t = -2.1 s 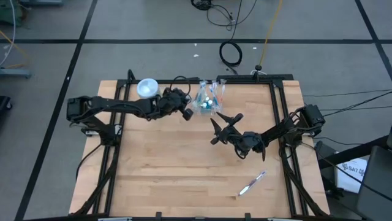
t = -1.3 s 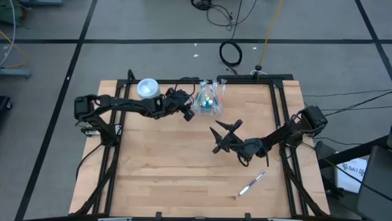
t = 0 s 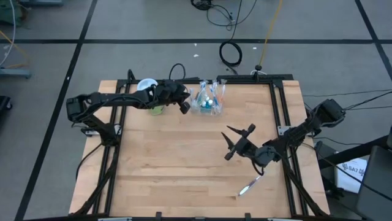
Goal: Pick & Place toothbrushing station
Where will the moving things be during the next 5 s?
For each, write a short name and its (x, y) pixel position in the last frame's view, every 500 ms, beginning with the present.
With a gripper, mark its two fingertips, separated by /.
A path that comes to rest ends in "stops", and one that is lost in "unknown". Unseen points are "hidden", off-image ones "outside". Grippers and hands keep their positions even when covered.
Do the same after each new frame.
white and purple toothbrush: (252, 184) (252, 184) (252, 184) (252, 184) (252, 184) (252, 184) (252, 183) (252, 183) (251, 183) (249, 181) (242, 170)
robot's right gripper: (222, 132)/(227, 126) (222, 130)/(227, 124) (218, 137)/(222, 131) (228, 142)/(230, 137) (225, 156)/(227, 153) (238, 178)/(241, 178) (254, 183)/(259, 184) (256, 183)/(261, 183) (253, 177)/(257, 178) (253, 173)/(253, 173) (240, 162)/(240, 162)

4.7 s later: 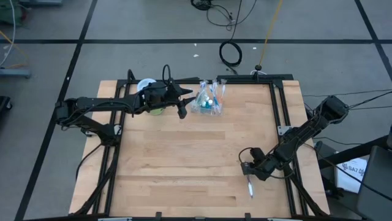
white and purple toothbrush: (248, 179) (237, 163) (222, 139) (222, 121) (221, 104) (222, 96) stops
robot's left gripper: (193, 91)/(195, 97) (192, 92)/(195, 98) (192, 97)/(194, 103) (194, 104)/(196, 110) (194, 104)/(196, 110) (193, 105)/(195, 111) (193, 105)/(195, 111) (175, 103)/(177, 108) (154, 108)/(154, 108) (147, 112)/(147, 112) (145, 113)/(146, 114)
robot's right gripper: (248, 169)/(249, 169) (236, 157)/(236, 157) (220, 134)/(220, 134) (221, 95)/(221, 95) (219, 93)/(219, 93) (223, 99)/(223, 99) (223, 100)/(224, 99) (228, 112)/(230, 107) (243, 124)/(243, 124) (251, 124)/(251, 124) (249, 122)/(249, 122)

